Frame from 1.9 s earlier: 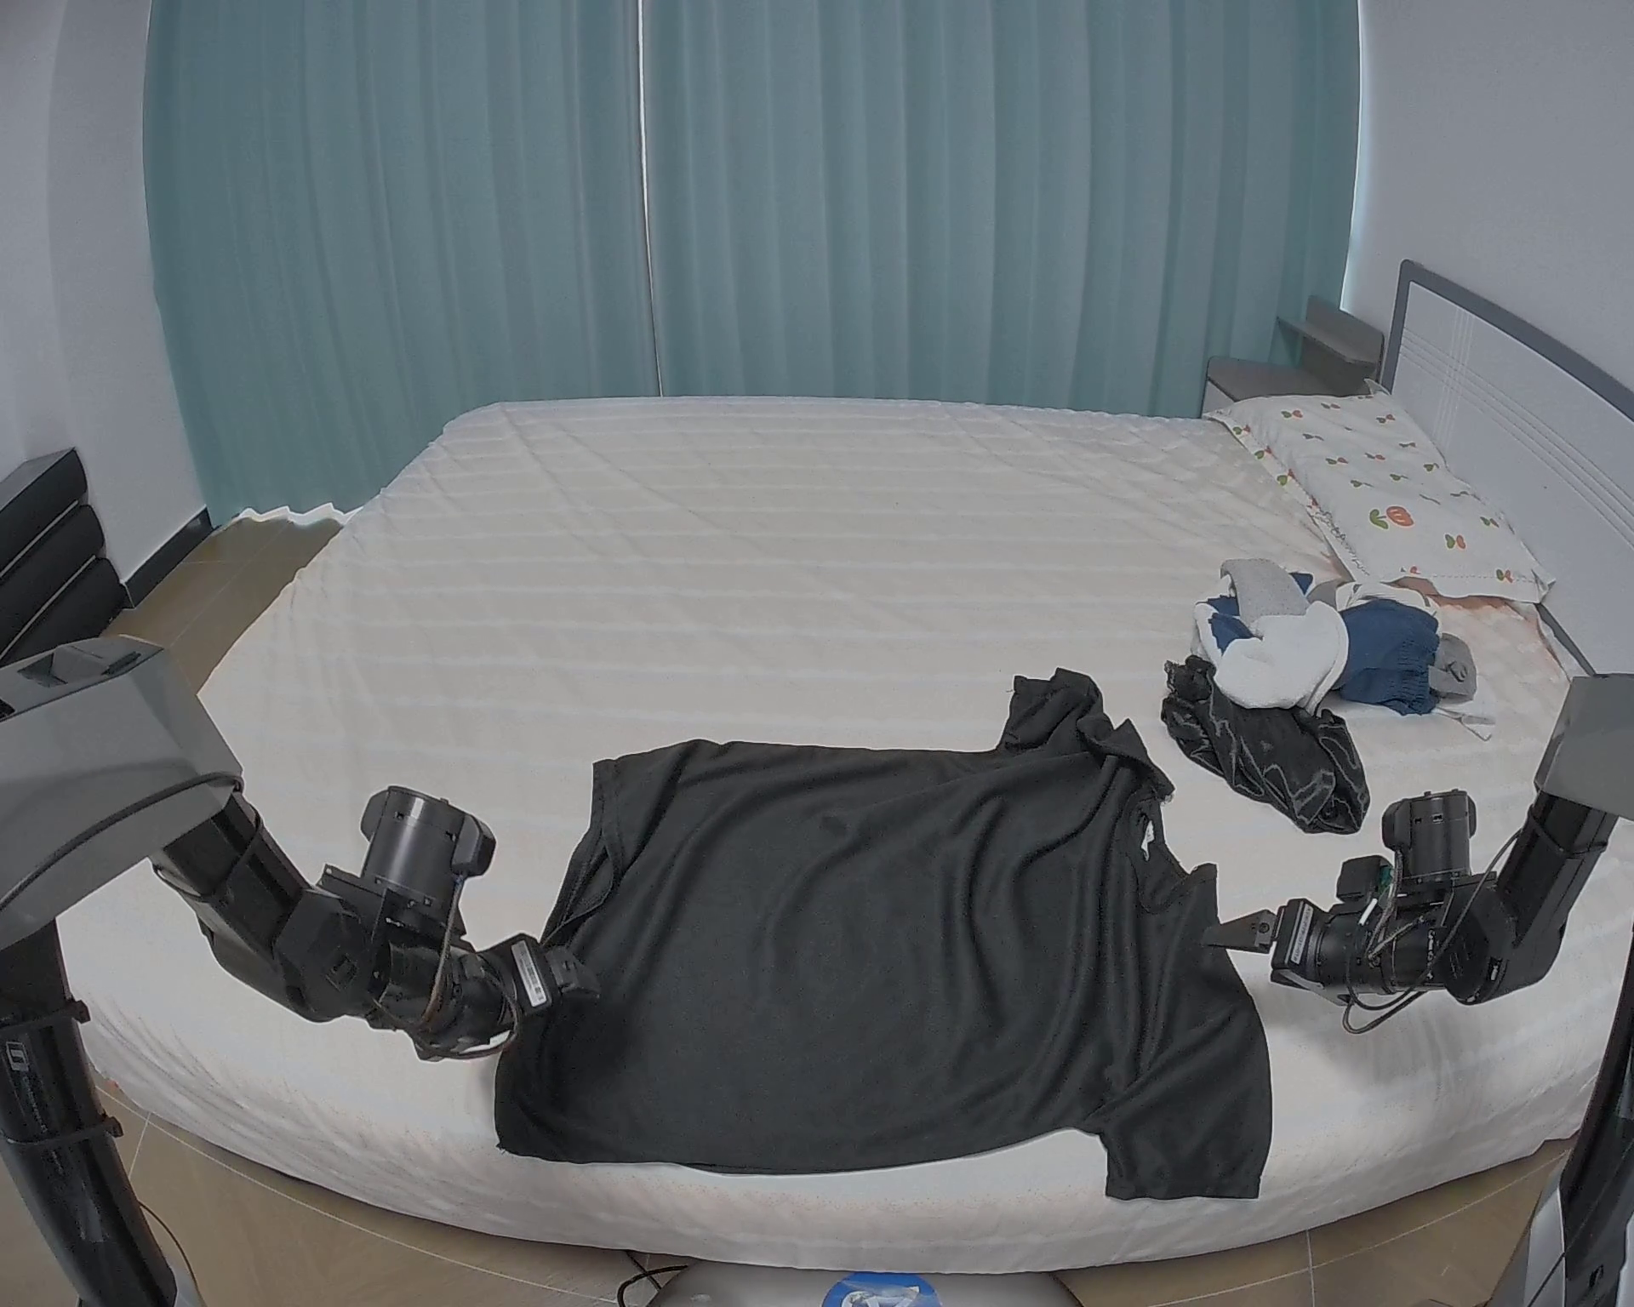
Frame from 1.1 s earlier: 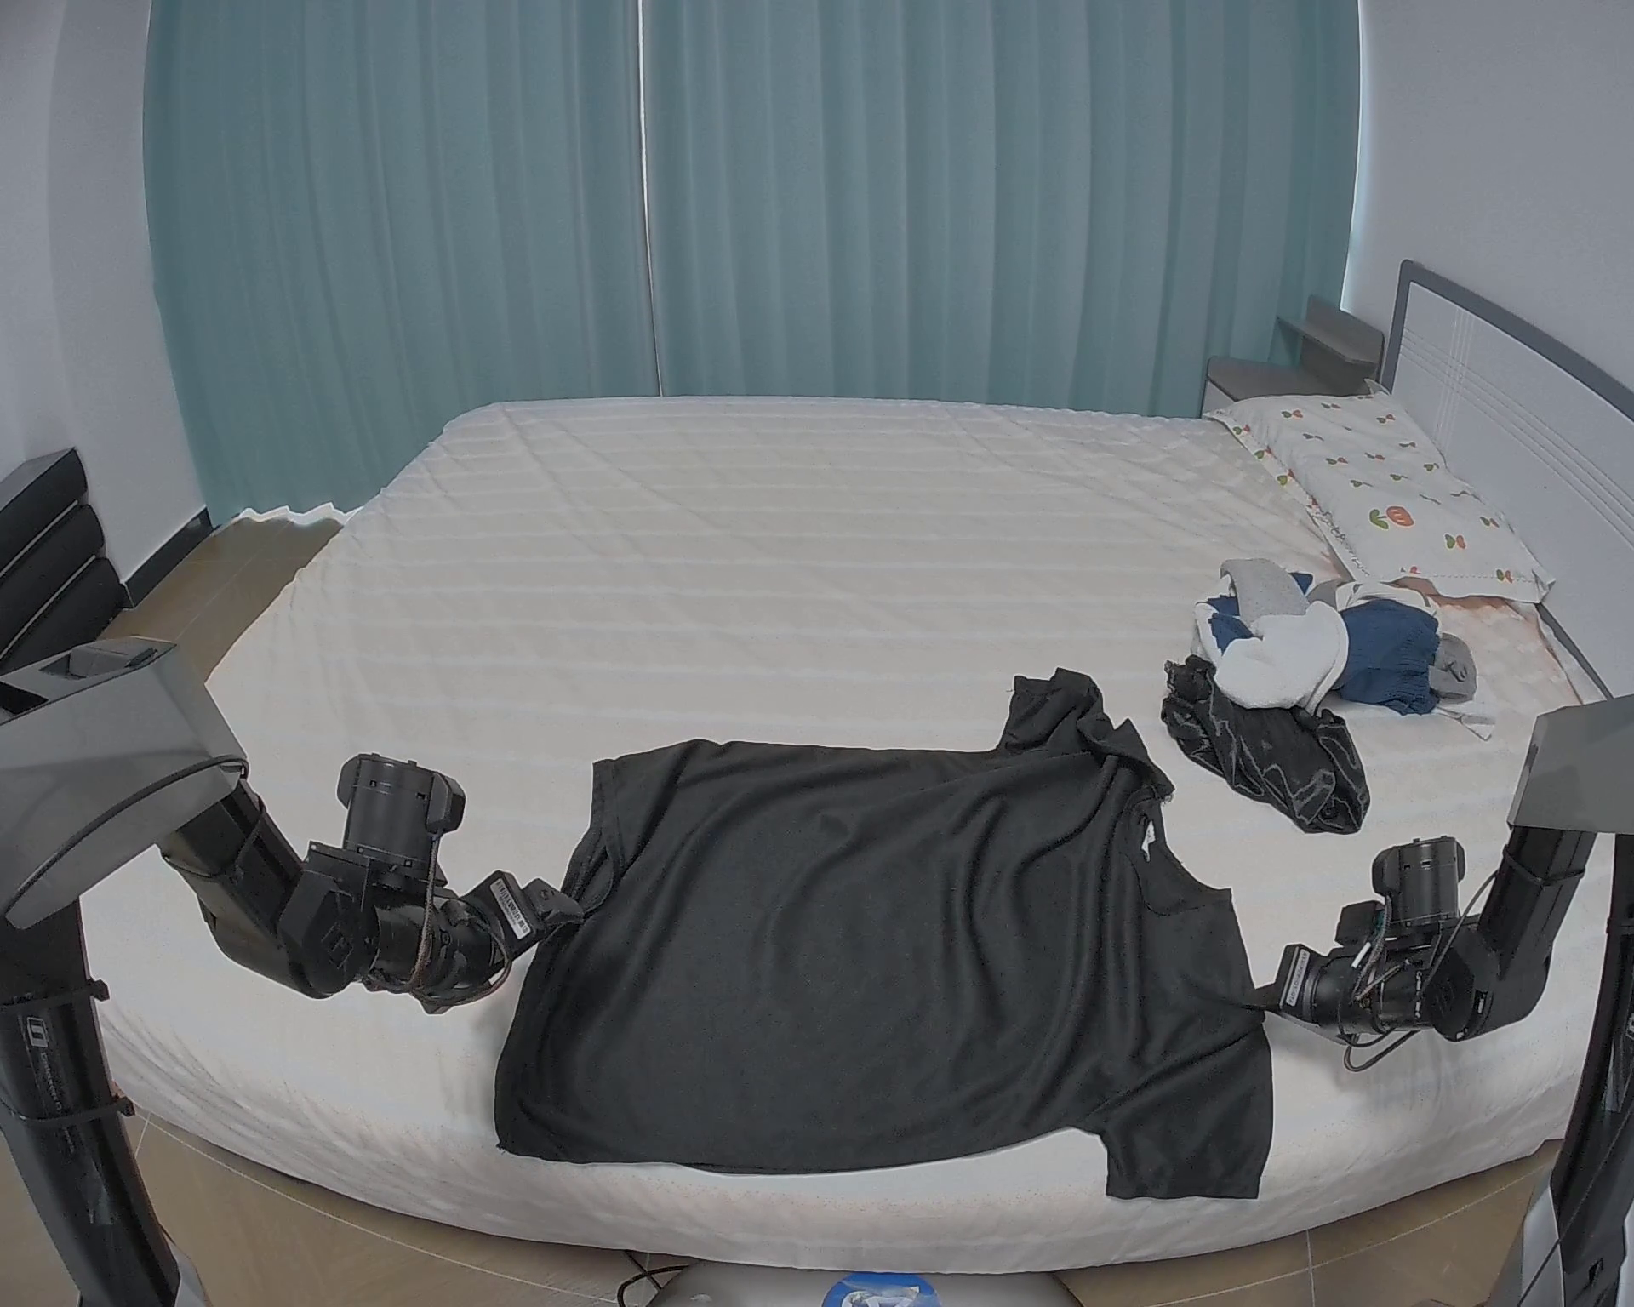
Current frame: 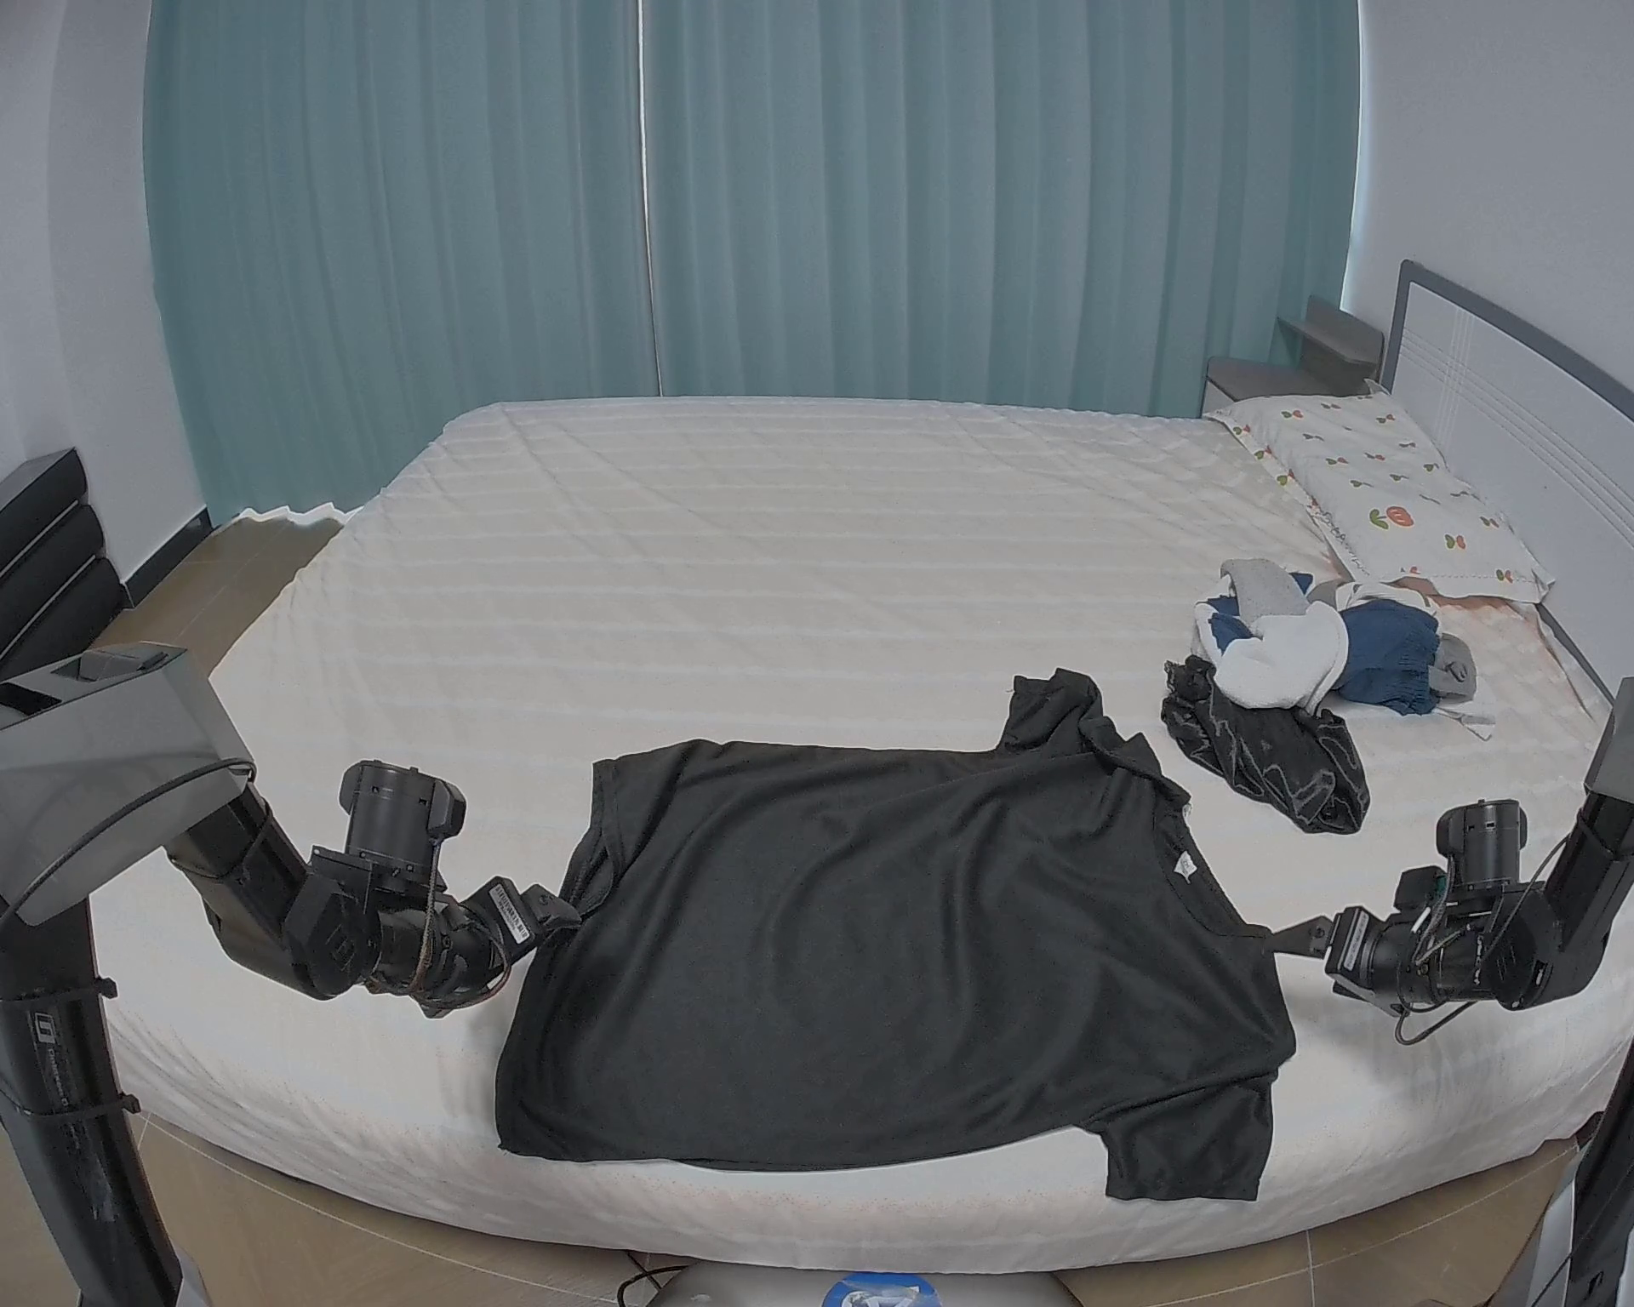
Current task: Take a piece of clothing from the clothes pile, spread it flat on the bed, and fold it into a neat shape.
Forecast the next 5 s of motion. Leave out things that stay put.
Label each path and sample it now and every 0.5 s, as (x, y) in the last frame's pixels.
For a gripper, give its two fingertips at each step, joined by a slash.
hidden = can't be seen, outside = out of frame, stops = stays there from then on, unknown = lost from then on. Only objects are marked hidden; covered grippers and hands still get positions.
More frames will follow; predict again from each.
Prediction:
black T-shirt: (904, 947) (904, 947) (904, 947) (887, 950) (881, 963) (881, 979) (881, 988) (881, 987) (881, 986) (881, 985) (858, 973)
robot's left gripper: (488, 983)/(575, 918) (499, 955)/(577, 883) (503, 965)/(580, 893) (504, 965)/(581, 892) (509, 950)/(581, 871) (506, 939)/(579, 860) (503, 851)/(571, 770) (529, 797)/(594, 724) (554, 819)/(617, 751) (567, 780)/(571, 776) (521, 736)/(524, 732)
robot's right gripper: (1273, 937)/(1340, 979) (1256, 878)/(1300, 949) (1248, 894)/(1292, 965) (1246, 897)/(1291, 967) stops

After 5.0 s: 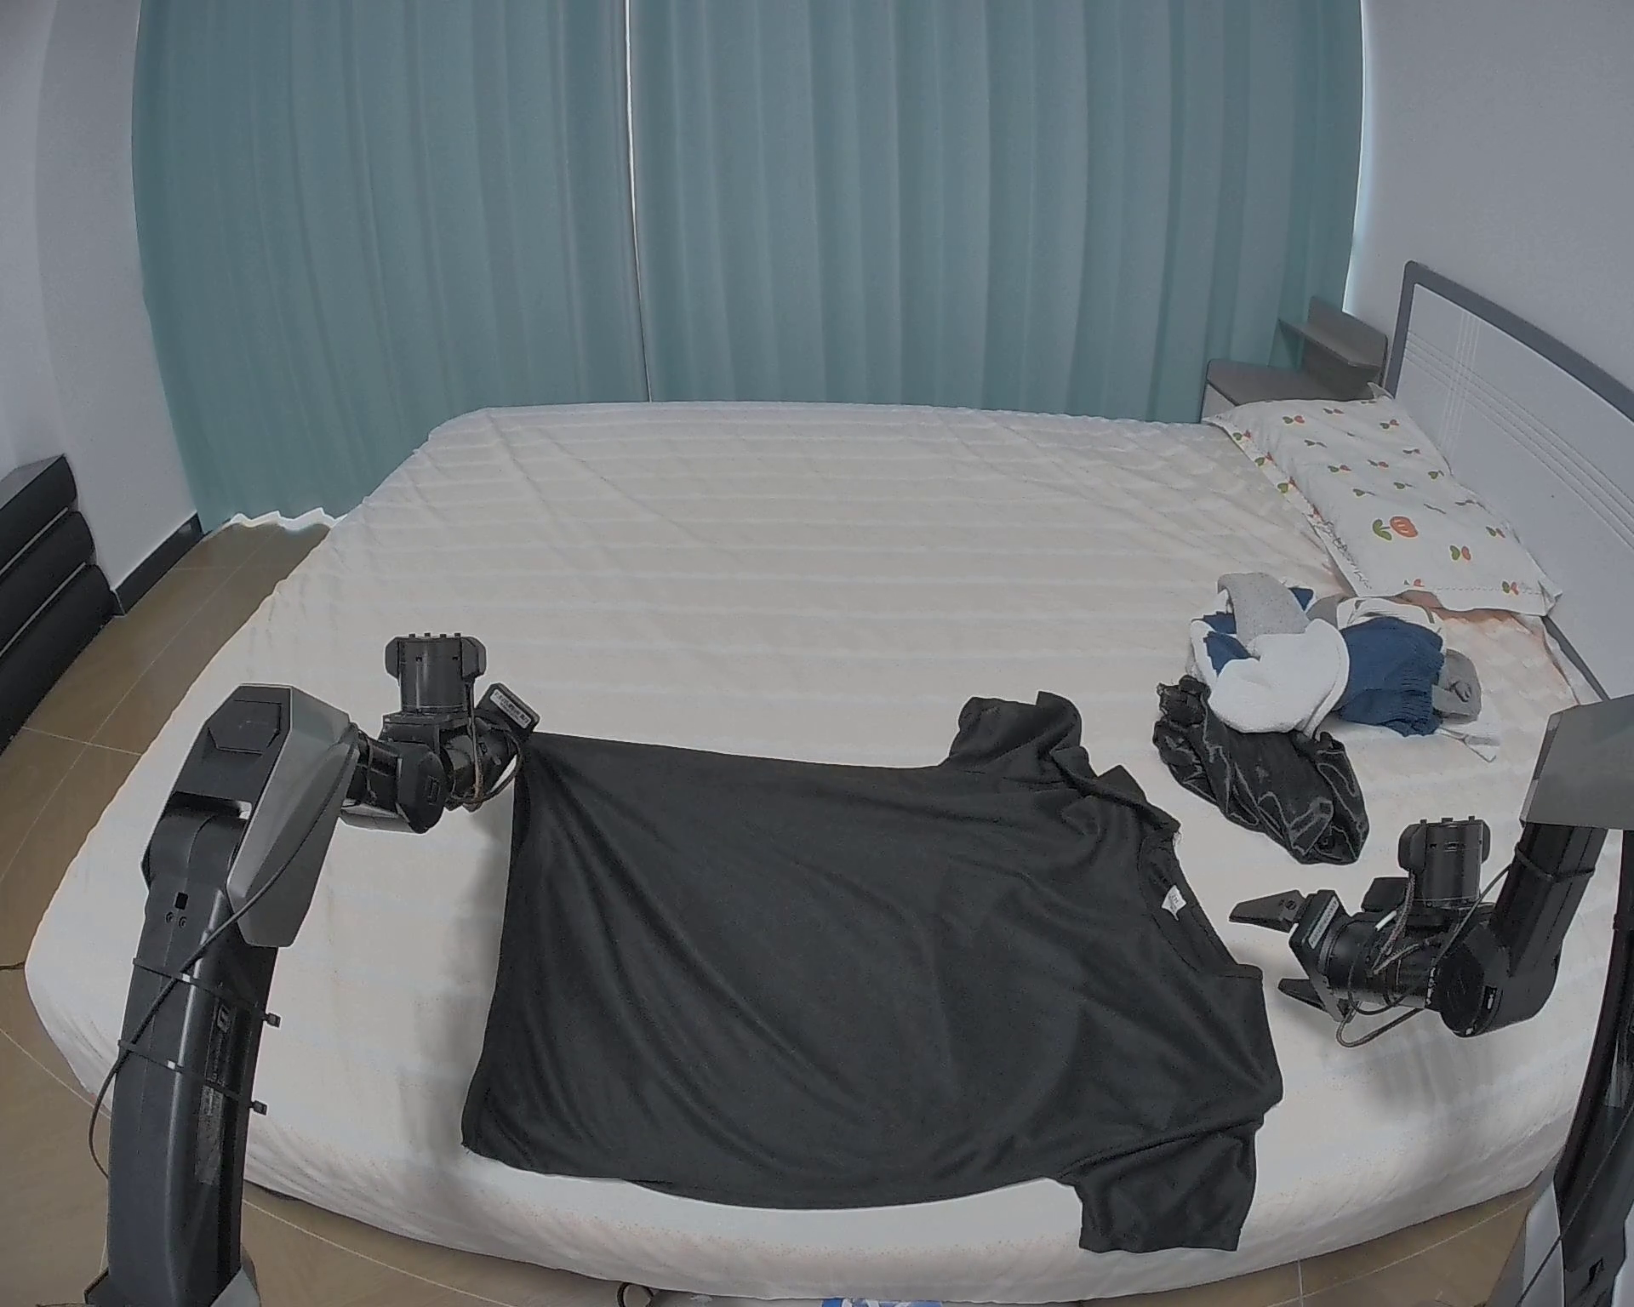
robot's left gripper: (521, 736)/(524, 732) (509, 737)/(512, 733) (483, 768)/(525, 707) (477, 810)/(522, 728) (479, 900)/(527, 809) (512, 906)/(557, 811) (517, 920)/(562, 824) stops
robot's right gripper: (1239, 905)/(1285, 974) (1239, 905)/(1285, 975) (1239, 906)/(1284, 975) (1241, 903)/(1287, 972) (1223, 848)/(1275, 912) (1139, 719)/(1220, 755) (1042, 742)/(1133, 759) (1075, 753)/(1106, 759) (1127, 745)/(1132, 748) (1120, 712)/(1184, 766) (1124, 746)/(1187, 792)

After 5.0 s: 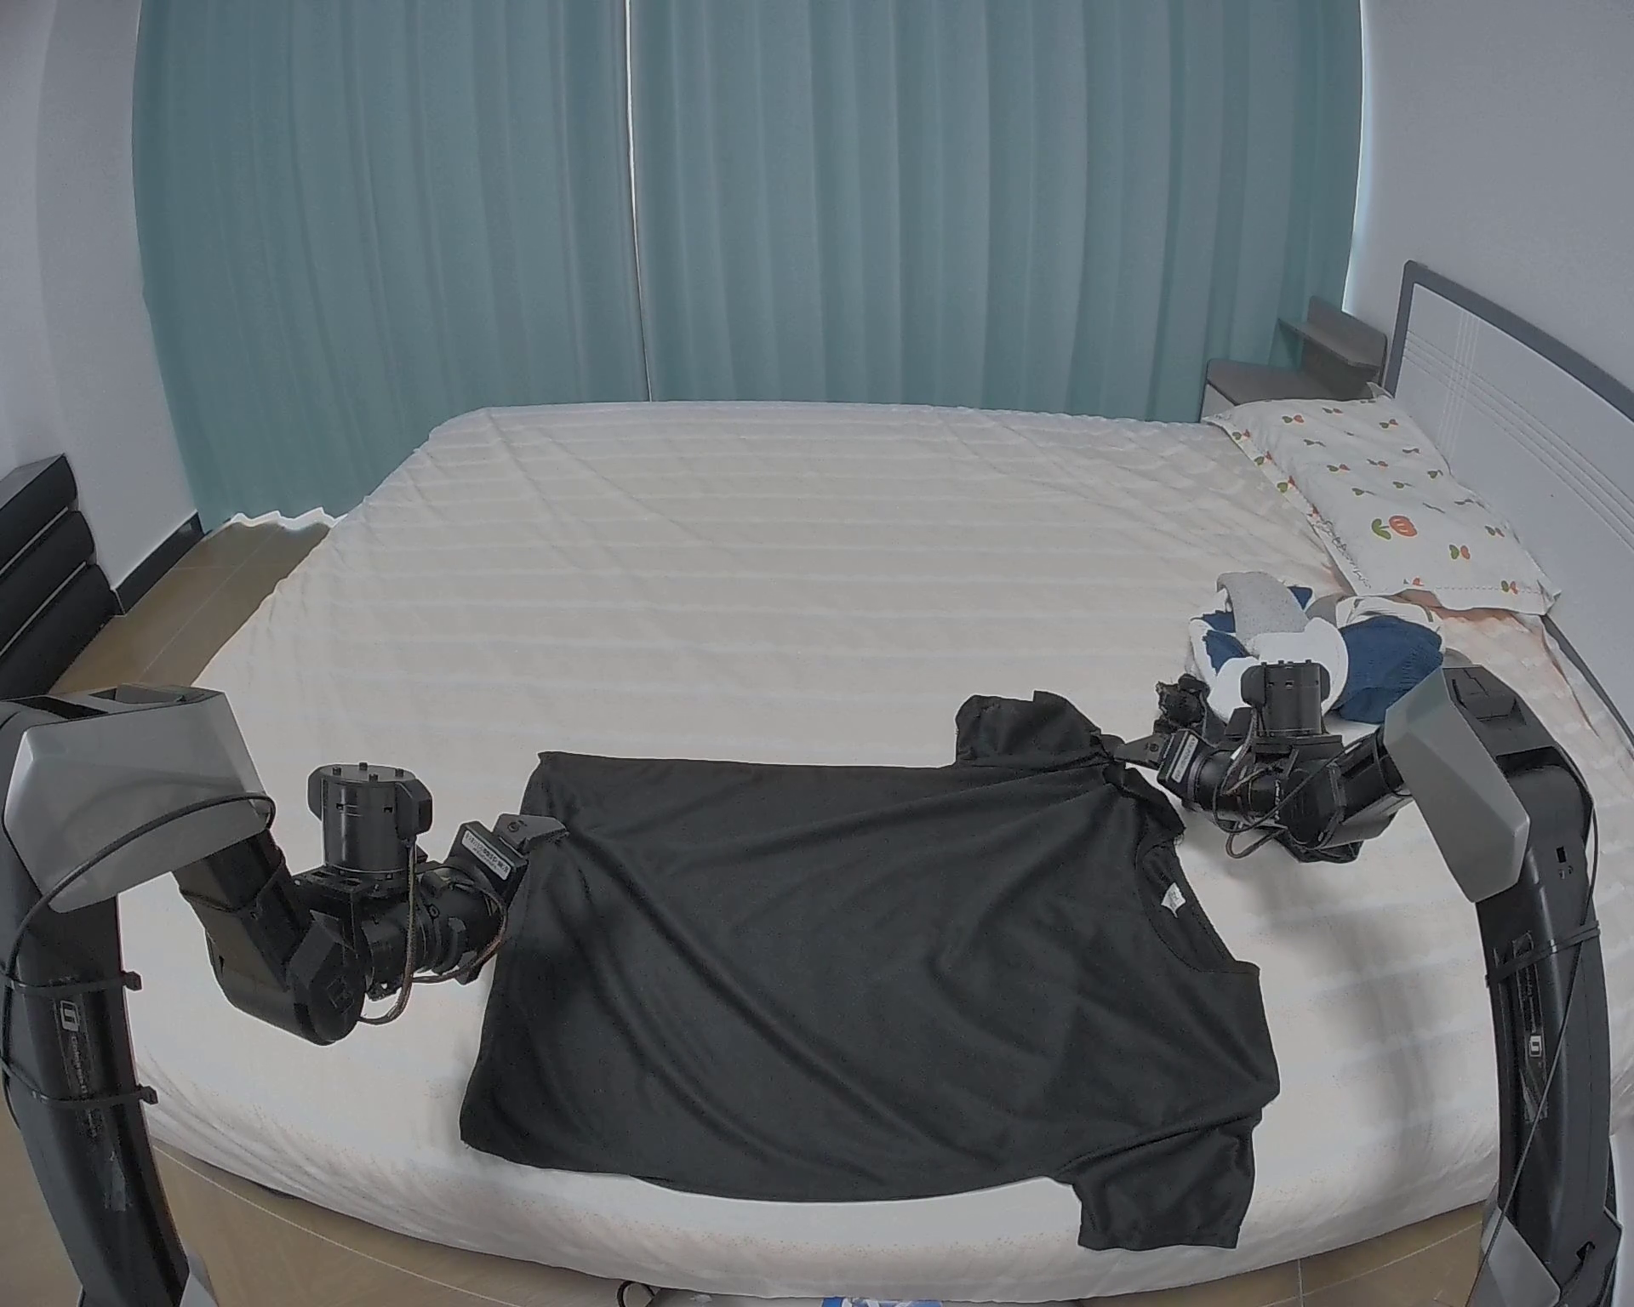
black T-shirt: (860, 970) (862, 969) (863, 968) (863, 967) (863, 967) (863, 950) (865, 915) (868, 896) stops
robot's left gripper: (516, 924)/(562, 829) (516, 924)/(562, 830) (517, 924)/(562, 830) (517, 925)/(563, 830) (517, 924)/(563, 830) (516, 930)/(563, 835) (517, 954)/(570, 862) (473, 1082)/(558, 1021) (466, 1079)/(556, 1028) (487, 1036)/(492, 1033) (466, 1031)/(472, 1028)
robot's right gripper: (1124, 746)/(1187, 792) (1116, 759)/(1170, 778) (1141, 720)/(1145, 722) (1138, 687)/(1142, 690) (1122, 676)/(1183, 723) (1160, 751)/(1223, 802) (1209, 864)/(1271, 919) (1231, 1009)/(1290, 1054) (1230, 1026)/(1290, 1070) stops

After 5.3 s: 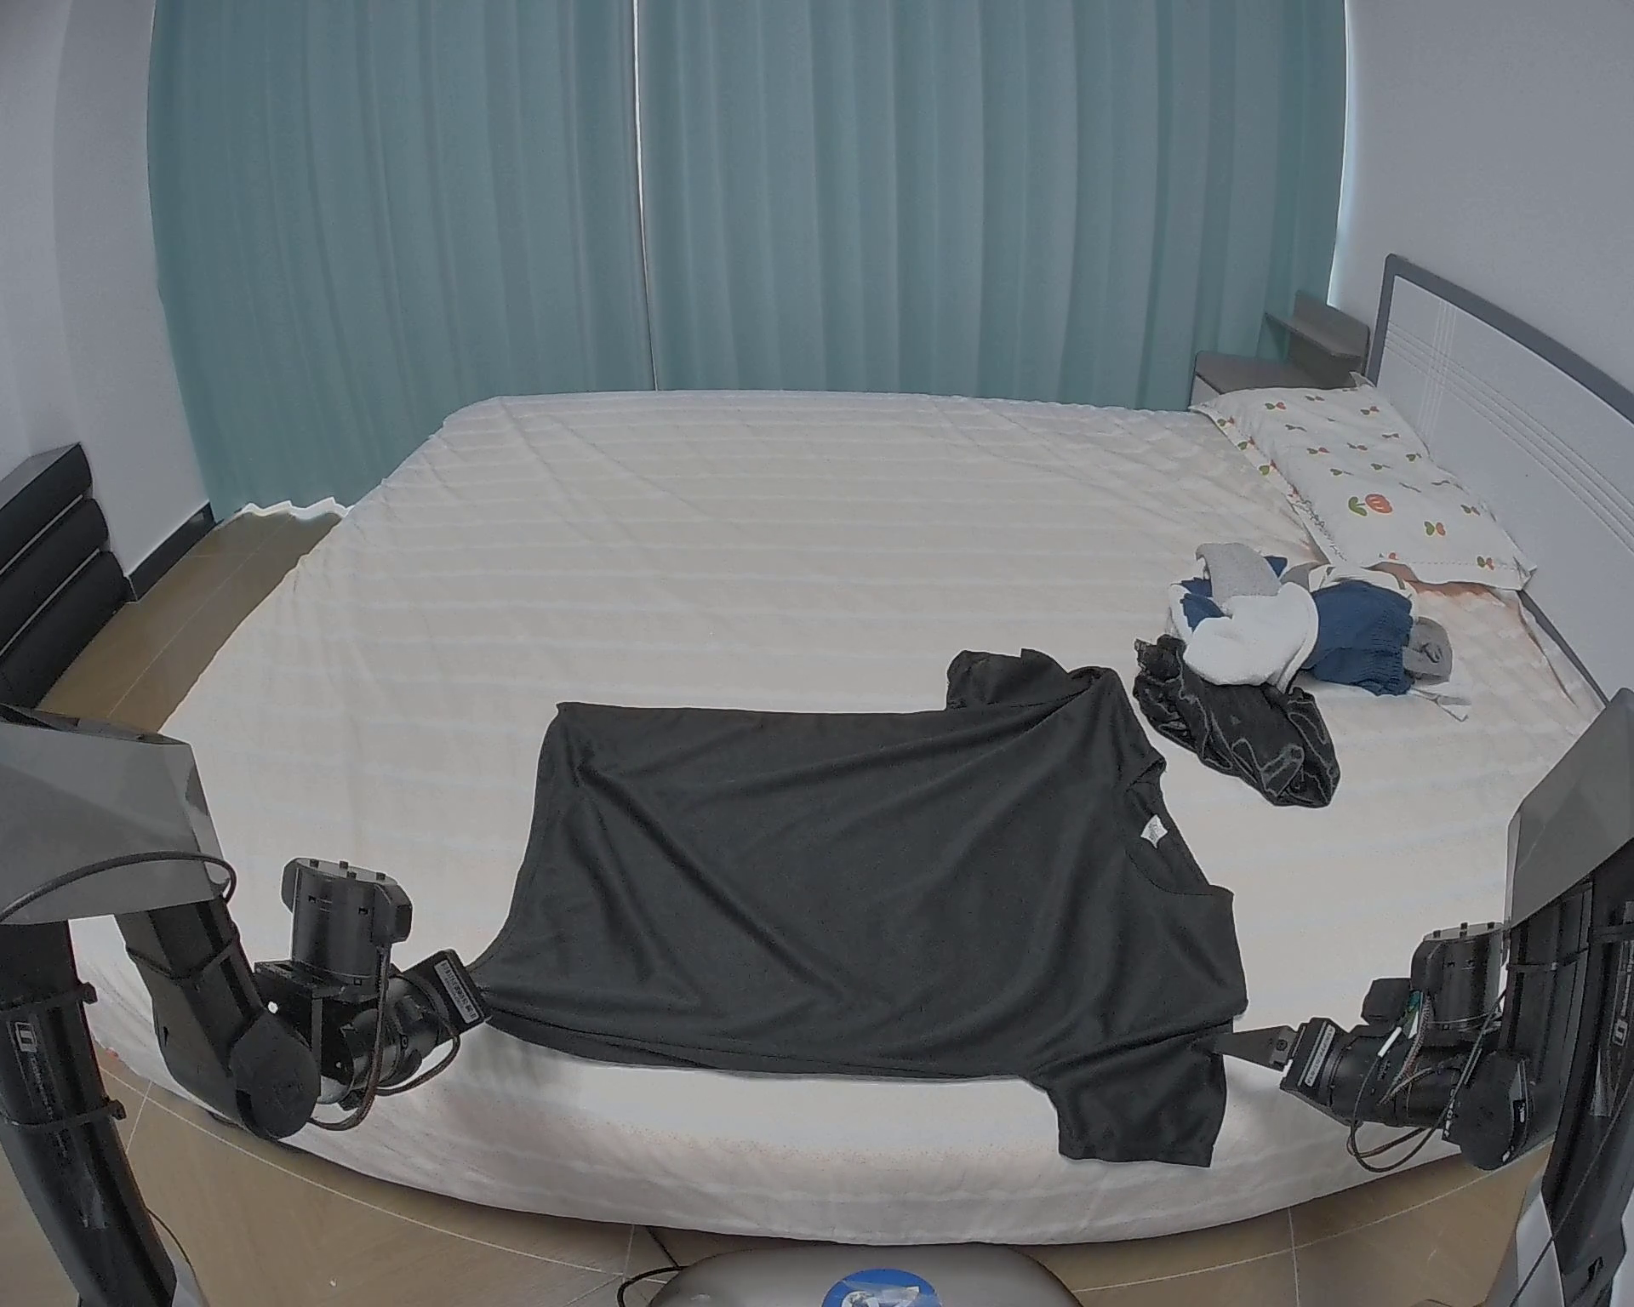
black T-shirt: (863, 886) (862, 886) (860, 888) (862, 890) (868, 900) (872, 917) (870, 939) stops
robot's left gripper: (454, 996)/(459, 993) (453, 1012)/(458, 1009) (452, 1019)/(458, 1017) (452, 1023)/(458, 1020) (451, 1026)/(457, 1024) (445, 1058)/(451, 1057) (430, 1111)/(436, 1110) (383, 1110)/(496, 1094) (396, 1075)/(498, 1037) stops
robot's right gripper: (1225, 1037)/(1287, 1076) (1217, 1043)/(1280, 1080) (1178, 1089)/(1251, 1104) (1190, 1087)/(1217, 1092) (1231, 1113)/(1235, 1113) (1252, 1186)/(1257, 1185) (1260, 1209)/(1264, 1208) (1231, 1163)/(1310, 1147) (1223, 958)/(1291, 990) (1223, 940)/(1249, 953) (1261, 961)/(1267, 965)

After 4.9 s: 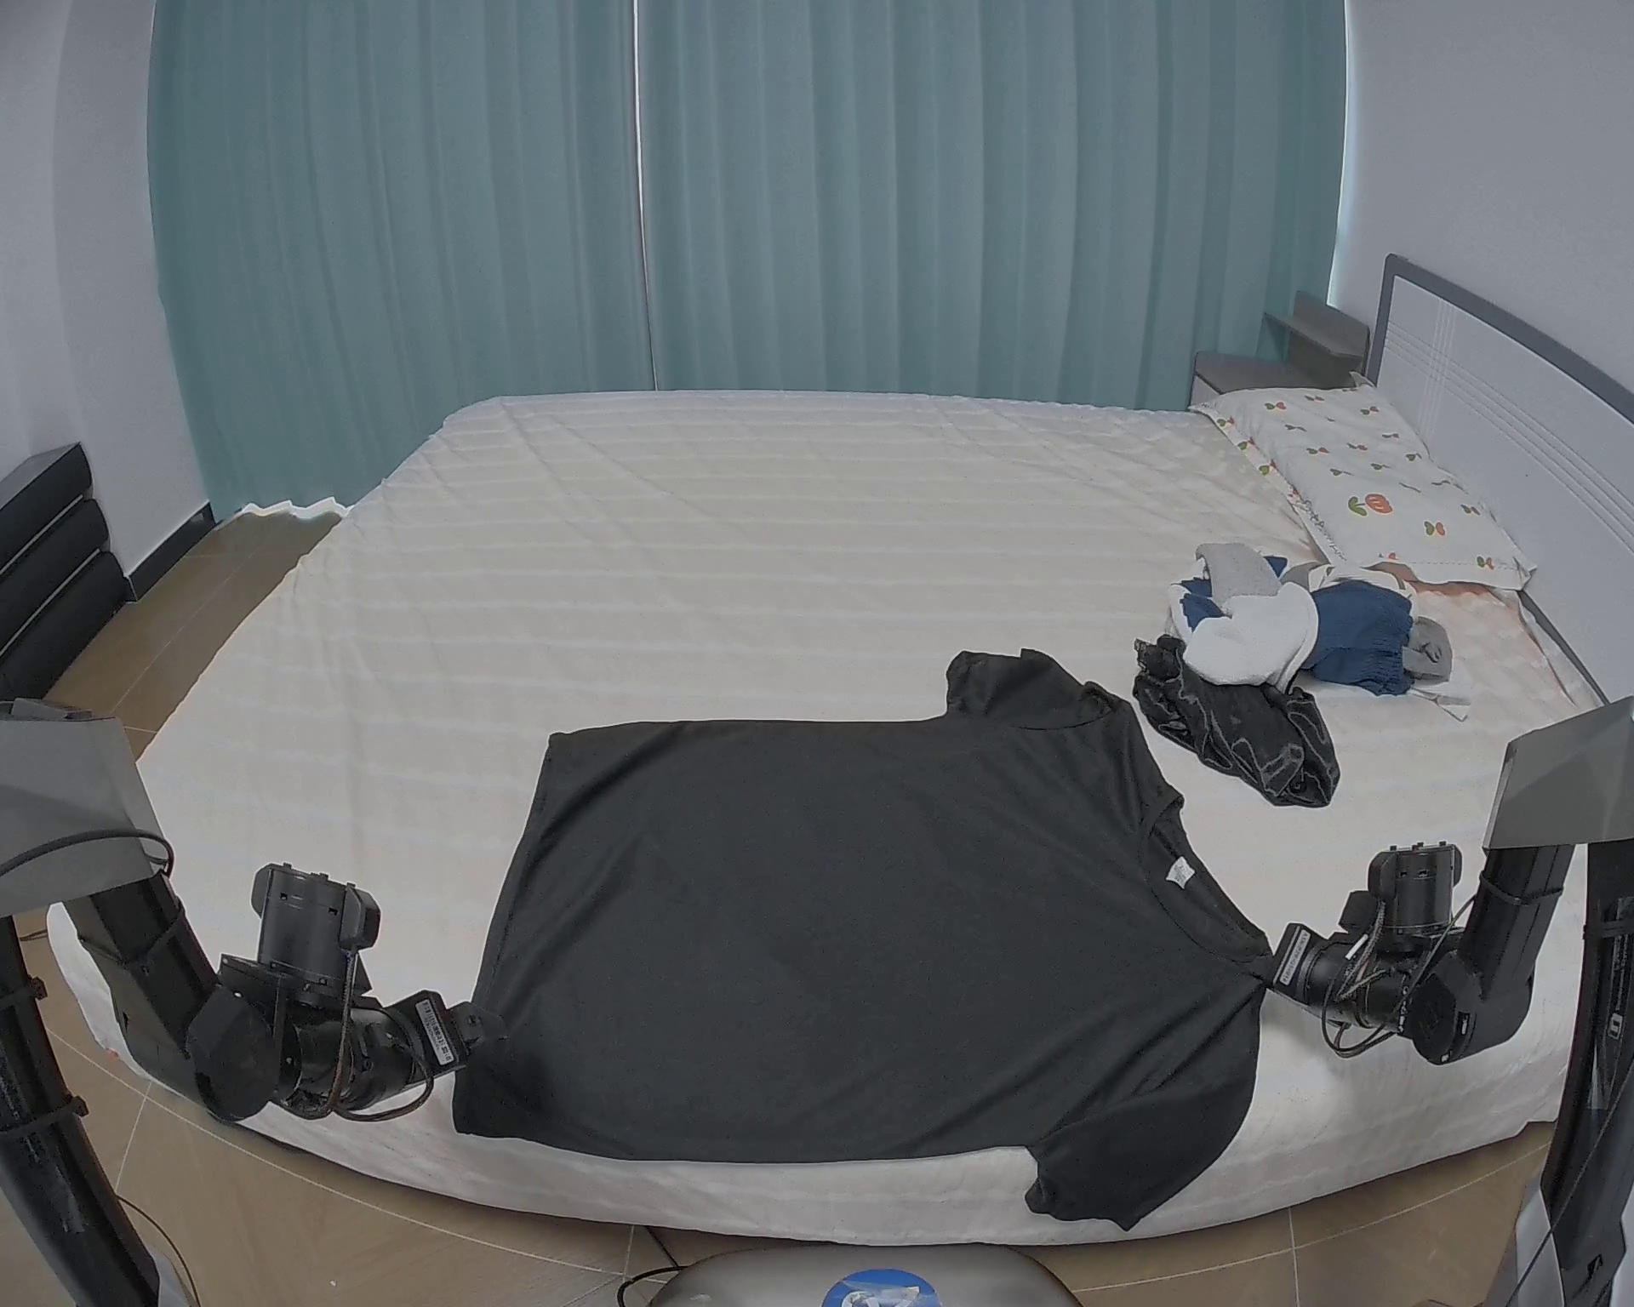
black T-shirt: (871, 939) (871, 939) (871, 939) (917, 939) (924, 973) (929, 1001) (929, 1001) (929, 1001) (930, 1002) (931, 1003) (932, 970)
robot's left gripper: (402, 1071)/(501, 1028) (403, 1071)/(503, 1030) (408, 1066)/(504, 1016) (411, 1067)/(506, 1017) (419, 1072)/(514, 1021) (427, 1079)/(520, 1026) (429, 1090)/(522, 1037) (429, 1094)/(522, 1041) (429, 1094)/(523, 1041) (431, 1096)/(525, 1042) (445, 1105)/(537, 1050)
robot's right gripper: (1260, 958)/(1264, 960) (1237, 934)/(1301, 982) (1249, 902)/(1301, 966) (1251, 878)/(1300, 941) (1233, 820)/(1285, 881) (1193, 703)/(1252, 759) (1160, 705)/(1223, 745) (1202, 751)/(1206, 754) (1223, 775)/(1227, 778) (1208, 741)/(1266, 796) (1233, 822)/(1291, 884)

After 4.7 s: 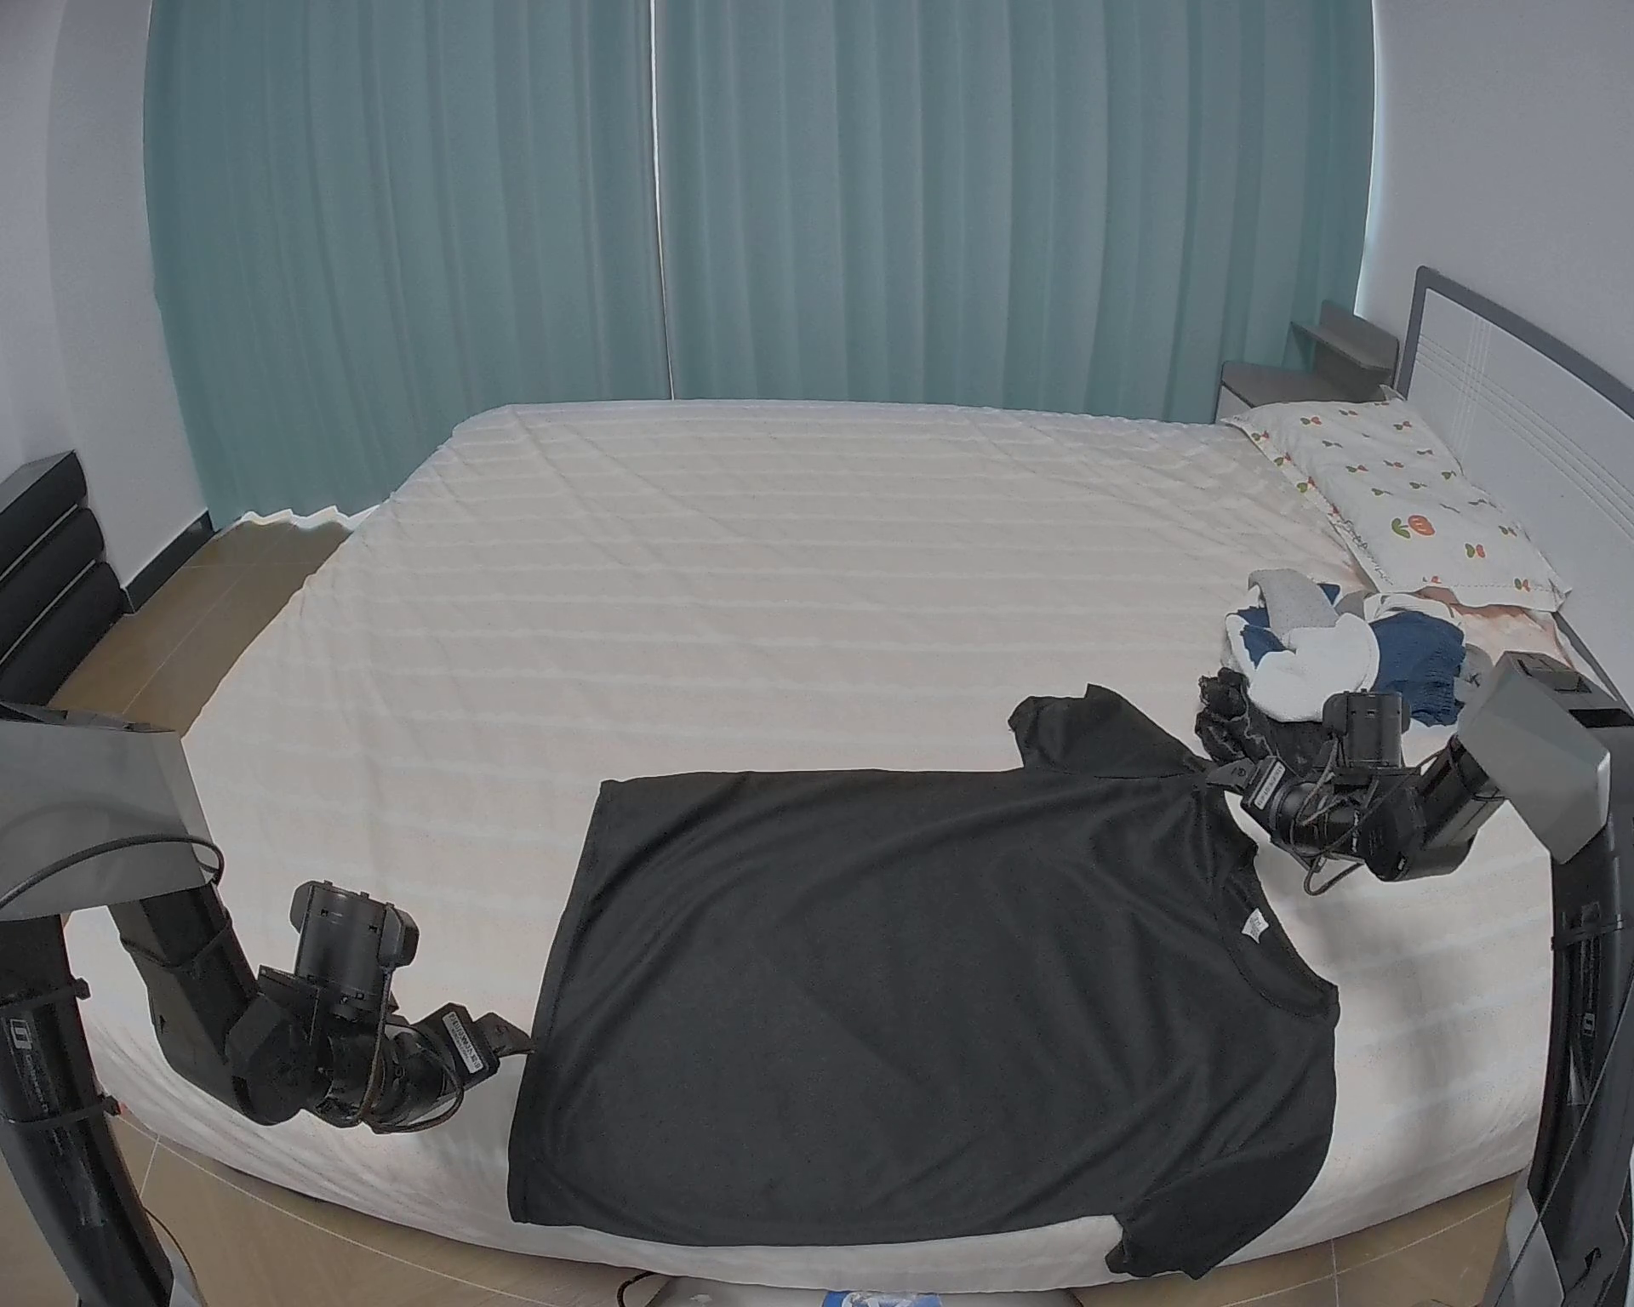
black T-shirt: (932, 1003) (932, 947) (934, 932) (934, 932) (934, 932) (934, 932) (935, 930) (936, 928) stops
robot's left gripper: (436, 1098)/(529, 1044) (458, 1101)/(549, 1046) (482, 1089)/(581, 1073) (529, 1098)/(633, 1107) (527, 1082)/(632, 1090) (529, 1087)/(637, 1101) (568, 1112)/(575, 1113) (578, 1092)/(585, 1091) (585, 1076)/(592, 1075) (586, 1069)/(592, 1066) (583, 1059)/(590, 1056)
robot's right gripper: (1217, 774)/(1277, 830) (1241, 867)/(1297, 931) (1257, 956)/(1302, 1025) (1263, 961)/(1307, 1030) (1267, 957)/(1311, 1027) (1264, 954)/(1308, 1023) (1263, 960)/(1308, 1029) (1263, 940)/(1317, 991) (1260, 948)/(1320, 991) (1268, 964)/(1290, 980) (1277, 884)/(1280, 887)

